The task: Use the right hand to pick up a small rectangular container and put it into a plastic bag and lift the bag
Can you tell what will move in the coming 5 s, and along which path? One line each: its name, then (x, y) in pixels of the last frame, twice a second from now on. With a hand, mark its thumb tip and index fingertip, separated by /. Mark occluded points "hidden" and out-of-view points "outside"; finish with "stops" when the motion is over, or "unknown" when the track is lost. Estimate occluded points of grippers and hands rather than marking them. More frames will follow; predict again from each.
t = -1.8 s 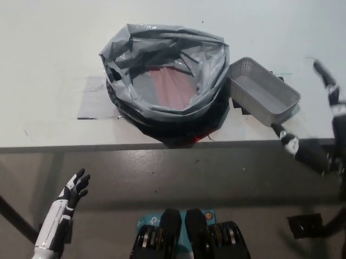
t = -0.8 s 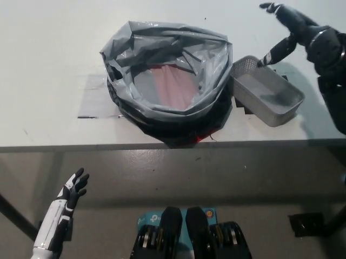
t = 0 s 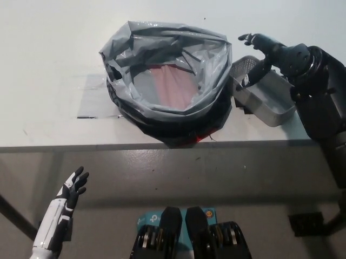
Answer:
small gray perforated container: (266, 91) (266, 91) (266, 91) (266, 91) (266, 89) (269, 86) (269, 84) (281, 79) (289, 74) (280, 64) (284, 35)
left hand: (85, 188)/(83, 167) (85, 188)/(82, 166) (84, 187)/(82, 166) (84, 186)/(82, 165) (83, 185)/(81, 164) (83, 183)/(81, 162) (83, 176)/(81, 155) (85, 178)/(81, 155) (87, 181)/(81, 157) (88, 183)/(81, 158) (90, 186)/(81, 159)
right hand: (237, 89)/(238, 38) (249, 96)/(251, 48) (245, 101)/(246, 54) (244, 111)/(244, 65) (249, 113)/(249, 68) (252, 105)/(256, 75) (252, 92)/(259, 74) (268, 75)/(276, 68) (285, 60)/(292, 62) (295, 46)/(294, 52) (304, 18)/(301, 24)

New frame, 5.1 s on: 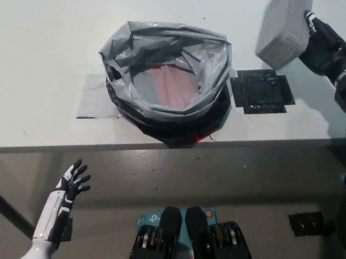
small gray perforated container: (285, 29) (278, 6) (216, 1) (131, 7) (116, 21) (116, 31) (138, 35) (157, 38) (154, 75) (156, 88) (159, 88)
left hand: (90, 187)/(81, 160) (91, 189)/(82, 161) (92, 191)/(83, 162) (92, 190)/(85, 161) (94, 189)/(88, 160) (95, 188)/(89, 160) (95, 188)/(89, 160) (95, 188)/(90, 160) (95, 188)/(90, 160) (96, 186)/(91, 158) (97, 184)/(92, 156)
right hand: (306, 12)/(303, 19) (300, 0)/(297, 0) (233, 0)/(231, 0) (148, 1)/(144, 0) (137, 4)/(132, 0) (133, 7)/(131, 2) (146, 11)/(148, 5) (166, 19)/(167, 13) (154, 64)/(144, 48) (153, 101)/(145, 74) (162, 71)/(153, 26)

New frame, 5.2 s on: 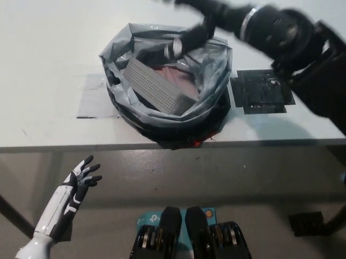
small gray perforated container: (159, 88) (159, 88) (159, 88) (160, 87) (162, 86) (163, 85) (152, 92) (150, 90) (122, 43) (96, 12) (81, 0)
gray and black plastic bag: (167, 85) (167, 85) (167, 85) (168, 85) (170, 85) (170, 85) (160, 86) (154, 78) (128, 40) (102, 13) (86, 0)
left hand: (97, 183)/(92, 156) (97, 183)/(92, 155) (97, 183)/(93, 155) (97, 183)/(93, 155) (97, 183)/(94, 155) (97, 183)/(94, 155) (98, 182)/(95, 155) (99, 180)/(96, 153) (99, 183)/(96, 155) (99, 189)/(97, 161) (101, 195)/(98, 166)
right hand: (166, 53)/(156, 0) (197, 28)/(208, 0) (211, 49)/(214, 1) (211, 61)/(217, 13) (219, 75)/(227, 35) (220, 70)/(226, 45) (209, 54)/(212, 40) (195, 31)/(194, 25) (155, 3)/(153, 2) (127, 0)/(124, 0) (114, 0)/(111, 0)

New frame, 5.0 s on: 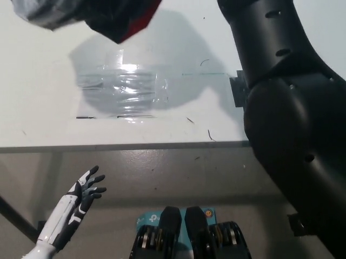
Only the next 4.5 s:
small gray perforated container: (81, 0) (111, 57) (122, 84) (133, 77) (142, 74) (145, 72) (145, 72) (146, 74) (163, 75) (163, 76)
gray and black plastic bag: (86, 0) (115, 49) (128, 67) (142, 62) (146, 61) (150, 61) (151, 61) (151, 62) (170, 68) (169, 69)
left hand: (101, 195)/(98, 166) (104, 195)/(102, 166) (108, 195)/(107, 165) (106, 199)/(107, 168) (103, 205)/(106, 173) (104, 205)/(106, 174) (105, 198)/(107, 167) (107, 184)/(109, 154) (108, 169)/(111, 139) (106, 161)/(110, 132)
right hand: (114, 0)/(111, 0) (129, 0)/(127, 0) (128, 13)/(131, 6) (141, 32)/(158, 3) (164, 5)/(168, 0) (187, 2)/(188, 0) (190, 34)/(188, 0) (194, 135)/(187, 79) (209, 190)/(210, 124) (237, 188)/(264, 102)

